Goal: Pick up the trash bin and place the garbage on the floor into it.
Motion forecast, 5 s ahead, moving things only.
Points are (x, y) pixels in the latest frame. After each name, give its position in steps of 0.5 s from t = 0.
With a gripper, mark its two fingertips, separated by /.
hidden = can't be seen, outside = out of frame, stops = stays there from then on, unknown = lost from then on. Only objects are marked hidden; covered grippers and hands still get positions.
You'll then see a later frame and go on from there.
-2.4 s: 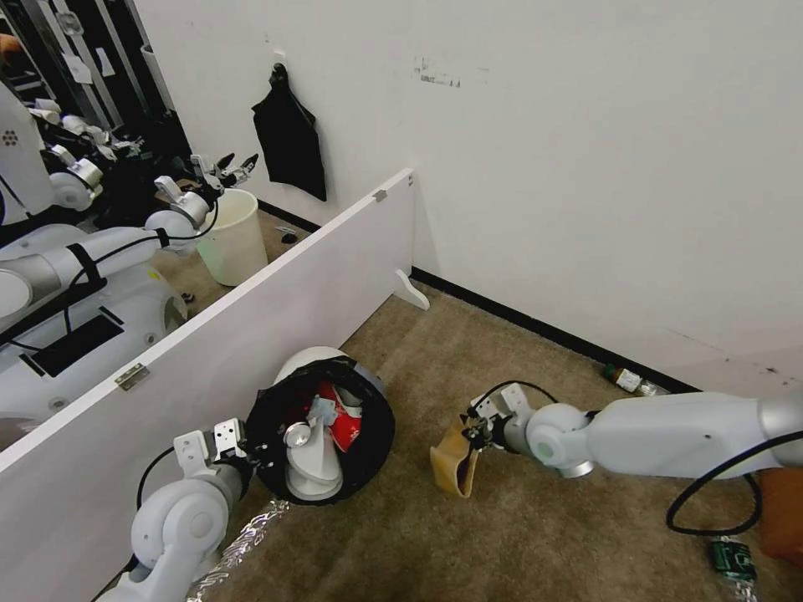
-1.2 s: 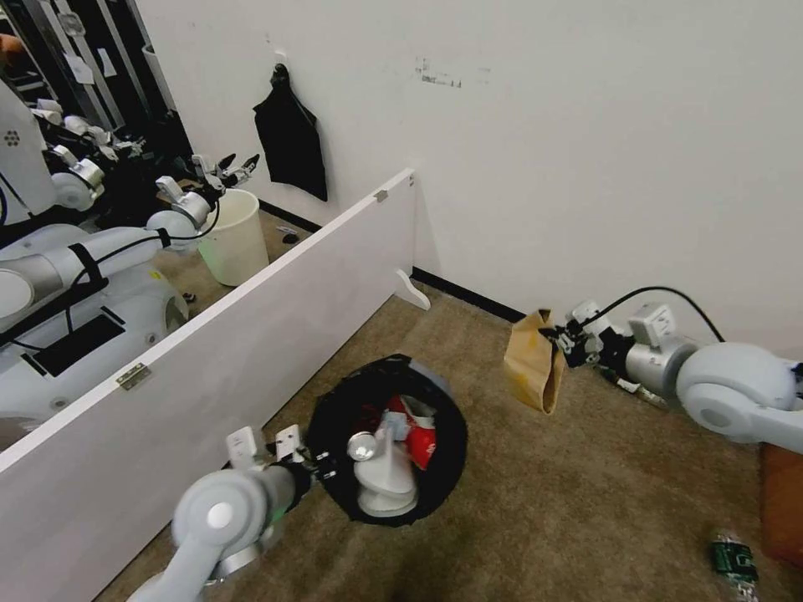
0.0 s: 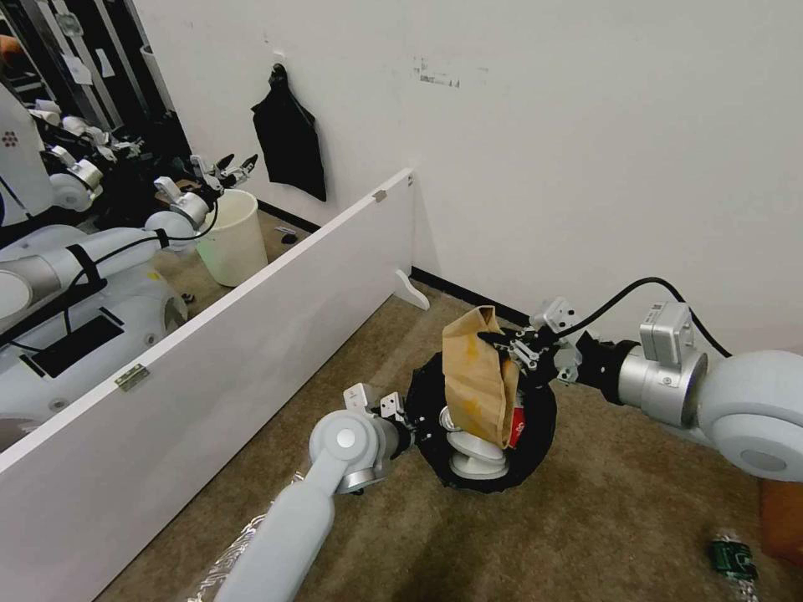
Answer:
trash bin with black liner: (482, 419) (481, 407) (482, 401) (486, 402) (496, 409) (504, 411) (506, 411) (505, 408) (497, 406) (486, 413) (479, 416)
brown paper bag: (479, 376) (483, 399) (487, 413) (491, 413) (493, 415) (497, 418) (494, 415) (490, 413) (487, 411) (482, 407) (478, 405)
robot's left gripper: (431, 434)/(432, 434) (432, 427)/(432, 426) (432, 418)/(432, 418) (437, 425)/(437, 425) (446, 432)/(446, 432) (453, 433)/(453, 432) (454, 432)/(454, 432) (451, 434)/(451, 434) (446, 432)/(446, 432) (433, 437)/(433, 437) (428, 441)/(428, 441)
robot's right gripper: (486, 332)/(486, 333) (477, 357)/(477, 357) (491, 374)/(491, 374) (491, 375)/(491, 375) (491, 376)/(491, 377) (498, 384)/(498, 384) (507, 381)/(502, 388) (515, 364)/(493, 395) (517, 353)/(486, 396) (514, 341)/(479, 384) (511, 346)/(474, 390)

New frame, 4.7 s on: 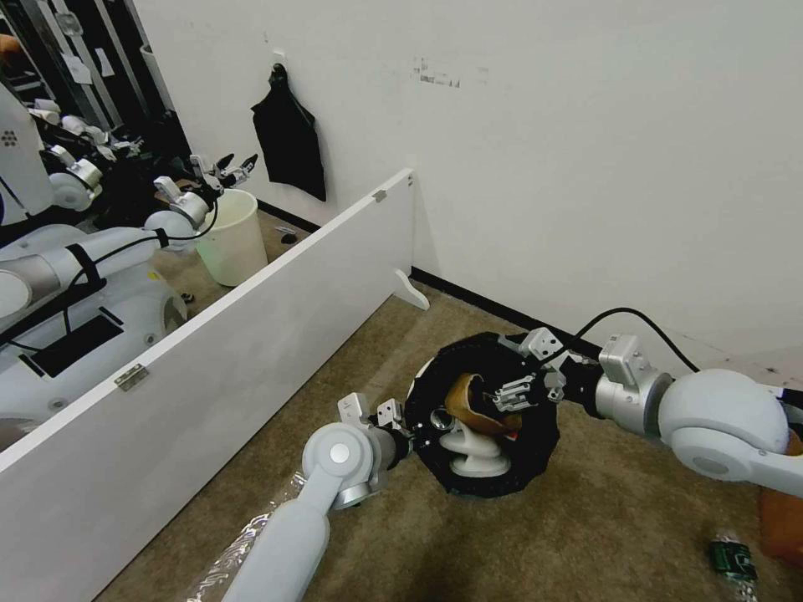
trash bin with black liner: (482, 415) (477, 416) (473, 416) (472, 415) (468, 415) (463, 416) (466, 428) (469, 433) (468, 432) stops
brown paper bag: (481, 405) (477, 406) (473, 406) (473, 404) (470, 403) (465, 404) (469, 415) (472, 419) (471, 418) (468, 416) (465, 414)
robot's left gripper: (432, 438)/(432, 438) (426, 441)/(426, 441) (423, 438)/(424, 438) (425, 435)/(425, 434) (419, 432)/(419, 432) (411, 432)/(411, 432) (413, 440)/(413, 440) (412, 450)/(412, 450) (416, 450)/(416, 450) (410, 444)/(410, 444) (408, 438)/(408, 438)
robot's right gripper: (510, 338)/(474, 382) (509, 344)/(471, 388) (508, 336)/(469, 380) (508, 328)/(467, 373) (525, 311)/(479, 354) (556, 297)/(504, 340) (634, 286)/(569, 330) (712, 292)/(631, 340) (759, 307)/(664, 354) (800, 328)/(694, 367) outside/(711, 371)

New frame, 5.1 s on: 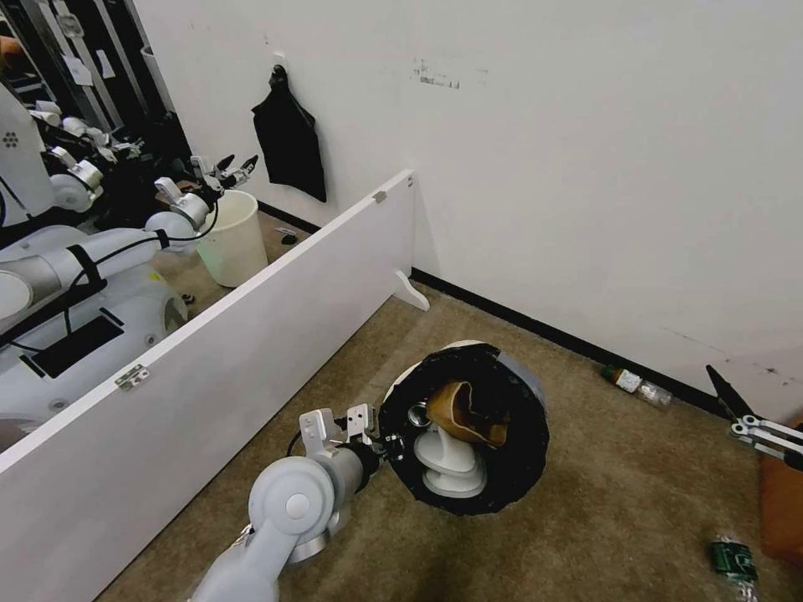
trash bin with black liner: (464, 428) (463, 428) (465, 428) (461, 422) (460, 417) (460, 416) (459, 414) (455, 412) (449, 409) (443, 406) (440, 406)
brown paper bag: (464, 414) (464, 414) (466, 414) (464, 408) (464, 405) (464, 403) (463, 401) (458, 398) (453, 396) (447, 394) (444, 393)
robot's left gripper: (407, 438)/(407, 438) (406, 436)/(406, 436) (408, 437)/(409, 437) (405, 432)/(406, 432) (405, 428)/(405, 428) (404, 425)/(404, 425) (406, 426)/(406, 426) (405, 426)/(405, 426) (398, 423)/(398, 423) (390, 422)/(391, 422) (387, 420)/(387, 420)
robot's right gripper: outside/(713, 371) outside/(708, 374) outside/(708, 373) (800, 344)/(695, 381) (777, 354)/(678, 383) (765, 370)/(672, 392) (756, 372)/(664, 396) (741, 377)/(653, 404) (719, 385)/(639, 415) (691, 389)/(620, 422) (682, 390)/(613, 424)

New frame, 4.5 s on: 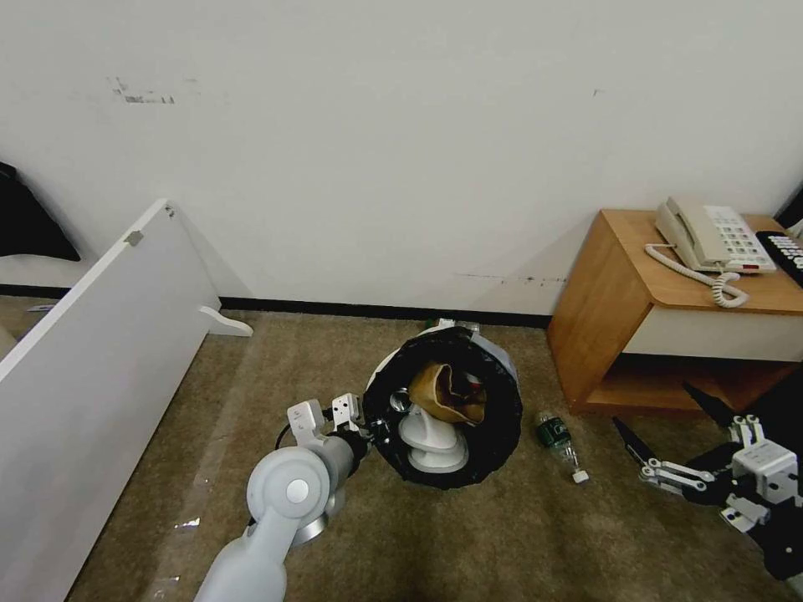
trash bin with black liner: (443, 406) (440, 406) (437, 405) (434, 404) (431, 403) (429, 402) (429, 401) (424, 400) (422, 400) (417, 403) (412, 402)
brown paper bag: (447, 394) (444, 393) (441, 392) (438, 391) (436, 389) (434, 388) (434, 388) (428, 388) (425, 388) (421, 391) (416, 389)
robot's left gripper: (390, 422)/(391, 422) (387, 420)/(387, 420) (384, 420)/(384, 420) (381, 419)/(381, 419) (380, 417)/(380, 417) (379, 416)/(379, 416) (379, 416)/(379, 416) (373, 415)/(373, 415) (370, 415)/(370, 415) (366, 420)/(366, 420) (360, 419)/(361, 419)
robot's right gripper: (691, 389)/(620, 422) (682, 390)/(613, 424) (684, 387)/(615, 423) (676, 393)/(609, 431) (672, 397)/(606, 436) (673, 397)/(608, 435) (672, 396)/(607, 434) (662, 412)/(604, 457) (661, 406)/(606, 446) (662, 407)/(611, 435) (650, 421)/(605, 443)

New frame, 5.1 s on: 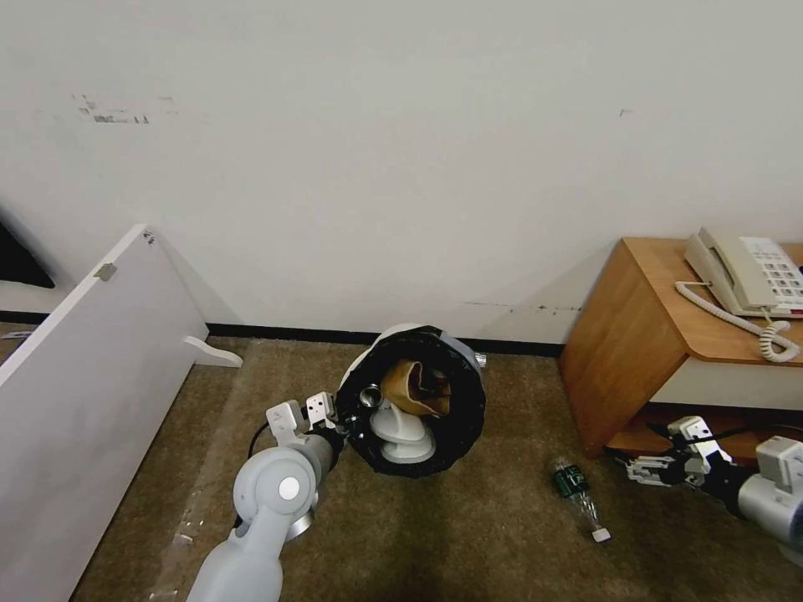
robot's right gripper: (651, 426)/(606, 448) (654, 449)/(608, 468) (655, 475)/(607, 488) (640, 482)/(593, 495) (631, 483)/(587, 498) (632, 491)/(588, 509) (633, 493)/(591, 513) (626, 478)/(587, 503) (618, 479)/(580, 506) (599, 486)/(566, 517) (593, 486)/(561, 518)

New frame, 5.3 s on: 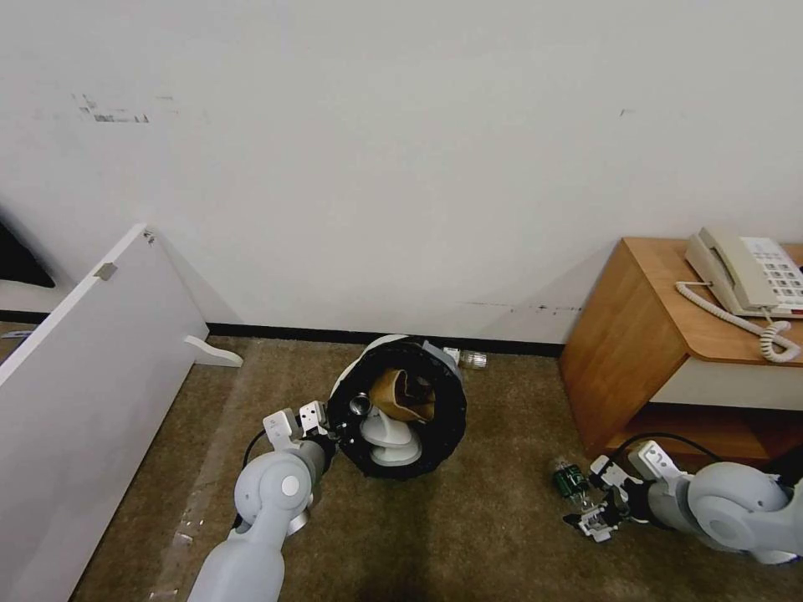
trash bin with black liner: (397, 408) (394, 409) (389, 409) (389, 410) (385, 411) (385, 413) (384, 414) (382, 415) stops
brown paper bag: (401, 396) (399, 397) (395, 399) (395, 399) (391, 400) (391, 403) (390, 403) (388, 404) stops
robot's left gripper: (351, 425)/(351, 425) (349, 426)/(350, 426) (343, 428)/(343, 428) (343, 427)/(343, 427) (340, 428)/(340, 428) (340, 430)/(340, 430) (338, 431)/(339, 431) (338, 432)/(338, 432) stops
robot's right gripper: (596, 486)/(564, 518) (590, 482)/(559, 515) (551, 478)/(522, 510) (581, 470)/(549, 499) (592, 467)/(558, 494) (596, 471)/(563, 497) (578, 477)/(547, 504) (582, 472)/(552, 499) (596, 471)/(565, 497) (588, 466)/(559, 493) (579, 463)/(551, 491)

